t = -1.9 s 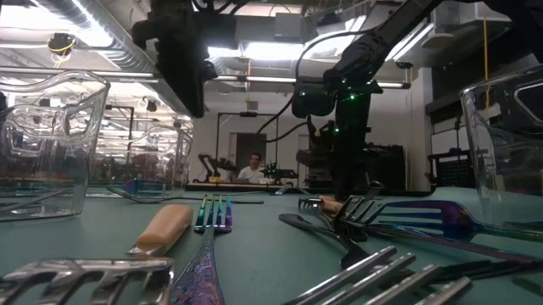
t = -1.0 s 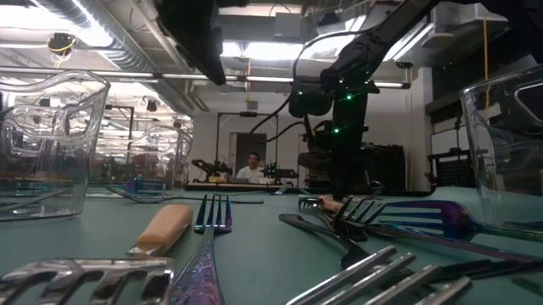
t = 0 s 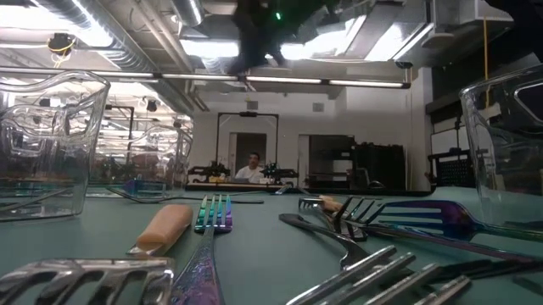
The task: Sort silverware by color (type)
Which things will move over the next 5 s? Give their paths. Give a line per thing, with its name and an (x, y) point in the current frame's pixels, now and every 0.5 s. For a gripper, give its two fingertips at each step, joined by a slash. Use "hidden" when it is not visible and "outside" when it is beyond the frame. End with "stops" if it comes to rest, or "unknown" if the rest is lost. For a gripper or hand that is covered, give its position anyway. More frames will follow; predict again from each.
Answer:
slim silver fork: (240, 75) (181, 33) (148, 66) (130, 81) (127, 85) (130, 106) (133, 126) (133, 126) (130, 161) (129, 186) (129, 186)
robot's right gripper: (231, 75)/(231, 75) (180, 34)/(180, 34) (151, 67)/(151, 67) (136, 88)/(136, 88) (135, 102)/(135, 102) (133, 123)/(133, 123) (134, 130)/(135, 131) (133, 127)/(134, 127) (133, 127)/(134, 127) (130, 126)/(137, 126) (138, 99)/(143, 101)

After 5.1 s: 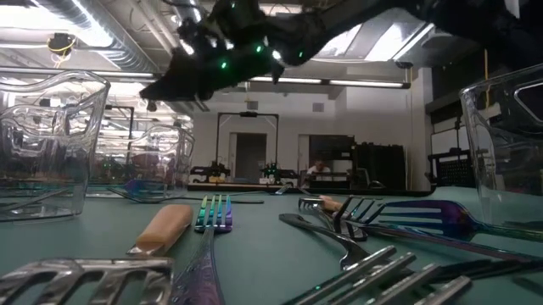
robot's right gripper: (144, 93)/(149, 95) (192, 55)/(196, 58) (268, 12)/(268, 17) outside outside/(363, 5) (381, 47)/(360, 49) (369, 114)/(345, 111) (372, 175)/(347, 170) (363, 147)/(339, 143) (326, 143)/(307, 138) (342, 161)/(321, 157)

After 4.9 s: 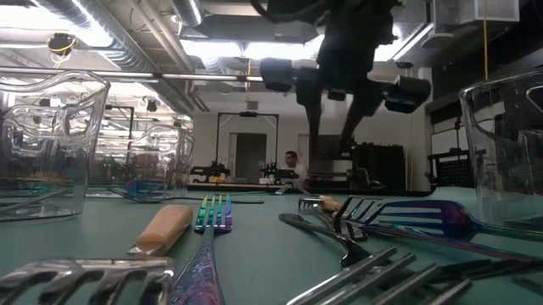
wooden-handled fork: (344, 212) (344, 212) (343, 212) (342, 212) (340, 207) (332, 179) (314, 132) (284, 93) (229, 48) (214, 15) (212, 12)
robot's right gripper: (337, 158)/(317, 154) (351, 186)/(328, 184) (347, 211)/(325, 209) (345, 216)/(324, 214) (337, 215)/(333, 215) (339, 200)/(336, 200) (324, 143)/(321, 143) (290, 104)/(289, 104) (228, 53)/(229, 53) (214, 18)/(215, 19) (212, 13)/(213, 14)

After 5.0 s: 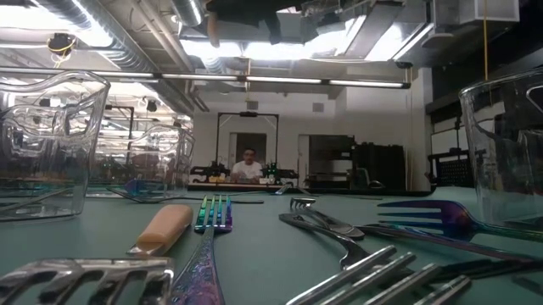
wooden-handled fork: (212, 12) (212, 12) (211, 11) (209, 9) (209, 9) (208, 10) (205, 9) (160, 2) hidden hidden (10, 83)
robot's right gripper: (212, 13)/(213, 14) (212, 13)/(214, 15) (212, 13)/(213, 15) (208, 6)/(209, 8) (209, 6)/(210, 8) (208, 7)/(210, 10) (212, 16)/(218, 27) (278, 63)/(279, 69) (296, 79)/(295, 84) stops

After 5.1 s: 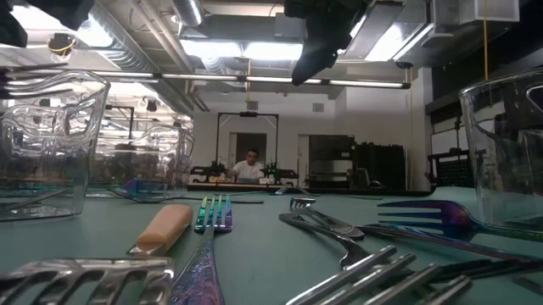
robot's left gripper: outside outside outside outside outside outside outside outside (2, 63)/outside stops
robot's right gripper: (296, 79)/(295, 84) (296, 79)/(295, 84) (296, 79)/(295, 84) (296, 79)/(296, 84) (296, 77)/(296, 83) (293, 51)/(294, 61) (286, 79)/(295, 88) (309, 138)/(320, 142) (301, 169)/(314, 173) (305, 203)/(319, 205) (298, 214)/(312, 215)

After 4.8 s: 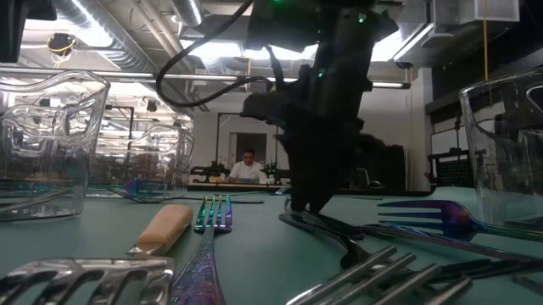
silver fork with wide handle: (322, 219) (325, 219) (319, 201) (314, 182) (286, 136) (231, 55) (202, 8) (198, 2) hidden hidden hidden
iridescent purple fork: (472, 223) (472, 223) (479, 223) (486, 223) stops
utensil with long iridescent handle: (458, 244) (463, 244) (470, 243) (476, 242) stops
robot's left gripper: outside (0, 60)/outside (0, 60)/outside (3, 48)/outside (66, 20)/(63, 12) (151, 5)/outside outside outside outside outside outside
robot's right gripper: (301, 212)/(315, 213) (301, 214)/(308, 214) (294, 210)/(295, 210) (287, 194)/(287, 194) (260, 134)/(260, 134) (200, 23)/(200, 23) outside outside outside outside outside

